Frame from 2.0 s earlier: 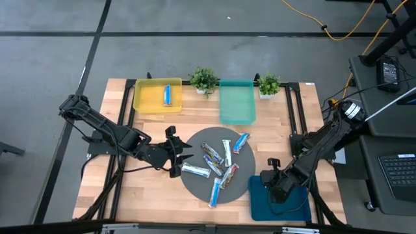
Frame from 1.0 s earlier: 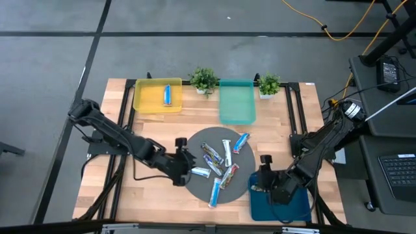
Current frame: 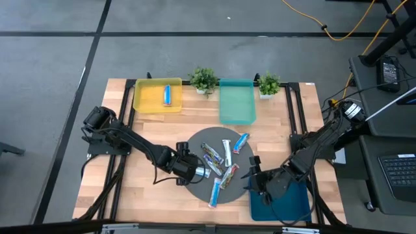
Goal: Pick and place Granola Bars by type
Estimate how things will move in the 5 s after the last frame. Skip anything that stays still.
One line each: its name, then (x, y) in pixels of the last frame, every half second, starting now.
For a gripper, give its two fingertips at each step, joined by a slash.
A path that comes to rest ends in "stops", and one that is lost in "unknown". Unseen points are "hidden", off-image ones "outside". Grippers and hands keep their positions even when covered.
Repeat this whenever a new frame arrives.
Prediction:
white granola bar: (196, 170) (196, 170) (196, 170) (202, 179) (209, 190) (201, 202) (192, 213) (201, 203) (209, 190) (211, 187) (212, 184)
robot's left gripper: (192, 158)/(192, 168) (190, 161)/(189, 171) (189, 164)/(189, 172) (191, 165)/(191, 166) (204, 186)/(204, 187) (186, 212)/(185, 212) (185, 212)/(185, 213) (201, 190)/(201, 190) (207, 178)/(207, 178) (209, 174)/(209, 174) (210, 171)/(210, 172)
robot's right gripper: (244, 187)/(241, 178) (244, 187)/(241, 179) (244, 187)/(241, 179) (244, 187)/(241, 179) (244, 187)/(241, 178) (243, 186)/(241, 177) (238, 187)/(235, 178) (237, 188)/(234, 180) (228, 187)/(223, 172) (223, 193)/(216, 177) (217, 189)/(212, 173)

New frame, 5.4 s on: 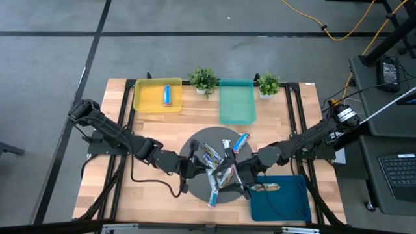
white granola bar: (213, 181) (214, 180) (215, 178) (217, 176) (217, 172) (218, 167) (220, 158) (220, 157) (220, 152) stops
robot's left gripper: (212, 169)/(212, 169) (215, 169)/(215, 170) (214, 169)/(214, 169) (215, 166)/(215, 167) (218, 162)/(218, 162) (218, 155)/(218, 155) (221, 146)/(221, 147) (221, 146)/(221, 147) (220, 142)/(220, 142) stops
robot's right gripper: (219, 191)/(212, 175) (219, 193)/(212, 177) (217, 186)/(212, 172) (218, 178)/(217, 166) (219, 175)/(219, 165) (226, 168)/(227, 159) (225, 166)/(227, 158) (222, 166)/(225, 156) (219, 161)/(224, 148) (219, 157)/(223, 147) (220, 154)/(220, 153)

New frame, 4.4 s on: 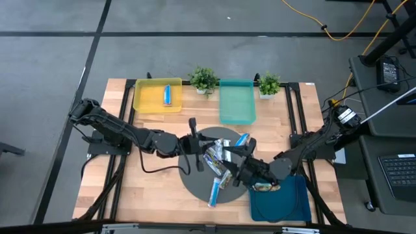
white granola bar: (219, 150) (219, 150) (219, 151) (218, 150) (217, 143) (217, 138) (218, 137) (218, 136) (218, 137) (222, 135) (235, 154)
robot's left gripper: (220, 141)/(220, 141) (220, 140)/(220, 141) (219, 141)/(220, 141) (219, 140)/(219, 141) (215, 131)/(215, 131) (215, 127)/(215, 127) (216, 128)/(216, 128) (215, 128)/(216, 129) (207, 125)/(211, 133) (193, 120)/(201, 129) (191, 121)/(199, 130)
robot's right gripper: (219, 158)/(223, 146) (220, 154)/(221, 152) (220, 153)/(220, 153) (220, 153)/(220, 153) (224, 151)/(228, 145) (221, 147)/(228, 136) (218, 142)/(224, 132) (220, 139)/(220, 138) (222, 137)/(222, 136) (229, 137)/(230, 136) (243, 155)/(243, 154)

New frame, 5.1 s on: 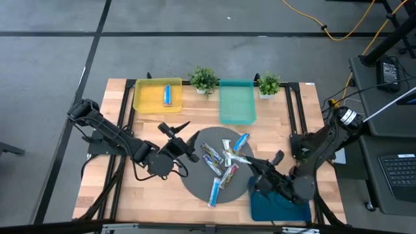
white granola bar: (237, 158) (250, 177) (271, 196) (257, 220) (249, 189) (260, 183) (271, 188) (274, 193) (273, 195) (271, 197) (268, 197)
robot's left gripper: (190, 122)/(199, 131) (190, 122)/(198, 131) (190, 121)/(198, 130) (192, 120)/(200, 128) (194, 120)/(201, 129) (194, 121)/(201, 129) (195, 122)/(202, 131) (195, 122)/(202, 131) (195, 122)/(202, 131) (194, 123)/(200, 131) (204, 143)/(206, 153)
robot's right gripper: (245, 158)/(246, 157) (258, 177)/(258, 177) (283, 197)/(283, 196) (269, 217)/(269, 216) (249, 180)/(249, 179) (273, 185)/(273, 184) (282, 186)/(282, 185) (282, 192)/(282, 191) (281, 195)/(282, 194) (282, 197)/(284, 192) (271, 193)/(273, 183)

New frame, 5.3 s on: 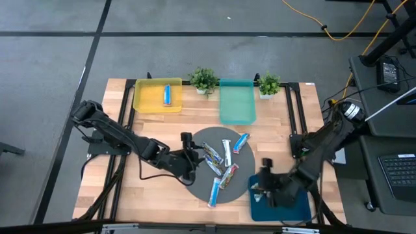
silver and purple granola bar: (213, 153) (213, 153) (213, 153) (213, 153) (214, 152) (217, 149) (219, 147) (219, 147) (218, 139) (218, 127) (220, 113)
robot's left gripper: (205, 148)/(205, 158) (208, 146)/(208, 154) (208, 140)/(207, 148) (209, 140)/(208, 148) (207, 144)/(206, 152) (209, 146)/(208, 152) (211, 145)/(210, 147) (212, 141)/(212, 143) (210, 134)/(210, 136) (208, 120)/(208, 121) (212, 108)/(212, 110)
robot's right gripper: (251, 188)/(251, 177) (227, 159)/(227, 148) (239, 148)/(238, 137) (243, 146)/(242, 135) (243, 146)/(242, 134) (243, 146)/(242, 134) (243, 146)/(242, 134) (243, 145)/(243, 133) (243, 144)/(243, 133) (242, 142)/(243, 131) (241, 136)/(241, 125)

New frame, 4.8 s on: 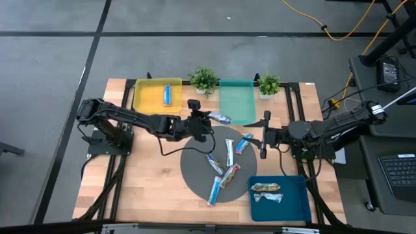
silver and purple granola bar: (218, 118) (222, 105) (226, 93) (240, 92) (240, 100) (239, 104) (239, 109) stops
robot's left gripper: (210, 112)/(211, 113) (214, 100)/(215, 101) (219, 90)/(219, 91) (234, 88)/(234, 89) (234, 97)/(233, 98) (233, 103)/(233, 104) (233, 106)/(233, 107) (233, 105)/(233, 107) (237, 101)/(237, 107) (228, 105)/(227, 112) (221, 120)/(218, 127)

